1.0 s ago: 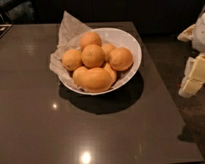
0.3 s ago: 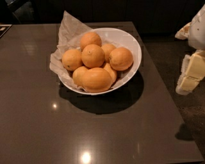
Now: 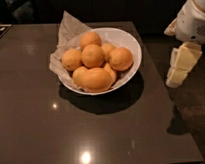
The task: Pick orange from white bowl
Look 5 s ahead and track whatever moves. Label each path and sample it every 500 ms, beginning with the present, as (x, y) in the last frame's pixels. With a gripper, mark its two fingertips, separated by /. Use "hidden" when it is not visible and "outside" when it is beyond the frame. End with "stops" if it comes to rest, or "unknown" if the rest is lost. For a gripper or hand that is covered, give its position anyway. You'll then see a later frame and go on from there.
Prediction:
robot gripper: (171, 85)/(166, 33) (163, 77)/(155, 28) (157, 74)/(149, 24) (149, 70)/(141, 23) (143, 67)/(136, 29) (137, 66)/(132, 34) (133, 66)/(128, 37) (130, 68)/(124, 40) (128, 70)/(122, 44) (126, 71)/(122, 47) (127, 69)/(123, 47)

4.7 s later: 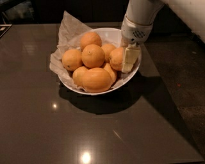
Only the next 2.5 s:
orange: (121, 59) (123, 56) (124, 53) (126, 46) (125, 44) (124, 44)
robot gripper: (126, 71)/(122, 48) (127, 68)/(123, 46) (129, 65)/(125, 43) (131, 59)/(124, 36) (131, 58)/(124, 34) (130, 59)/(123, 33)

